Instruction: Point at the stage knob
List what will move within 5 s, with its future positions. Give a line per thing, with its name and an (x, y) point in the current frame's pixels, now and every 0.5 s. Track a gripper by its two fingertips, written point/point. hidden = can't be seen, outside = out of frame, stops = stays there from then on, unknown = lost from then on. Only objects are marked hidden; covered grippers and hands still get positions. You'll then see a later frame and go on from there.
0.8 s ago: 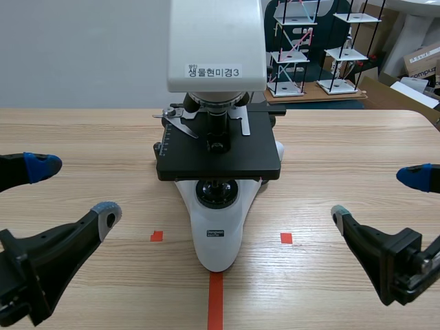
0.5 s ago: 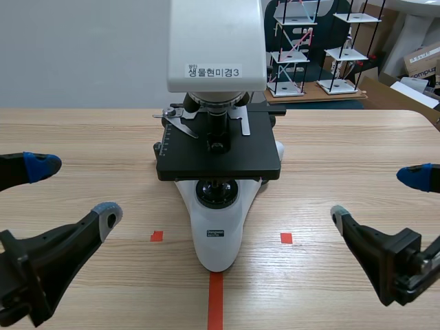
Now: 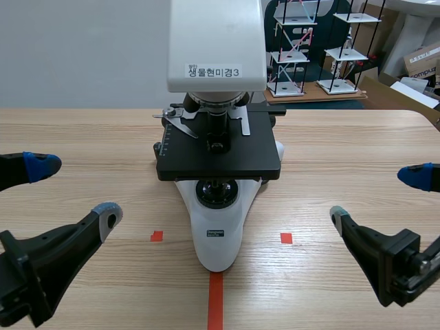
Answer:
robot's right gripper: (342, 211)/(404, 173) (342, 211)/(404, 173) (342, 211)/(404, 173) (342, 211)/(404, 173) (342, 211)/(404, 173) (391, 157)/(392, 157) (352, 144)/(352, 143) (322, 149)/(322, 149) (288, 151)/(288, 151) stops

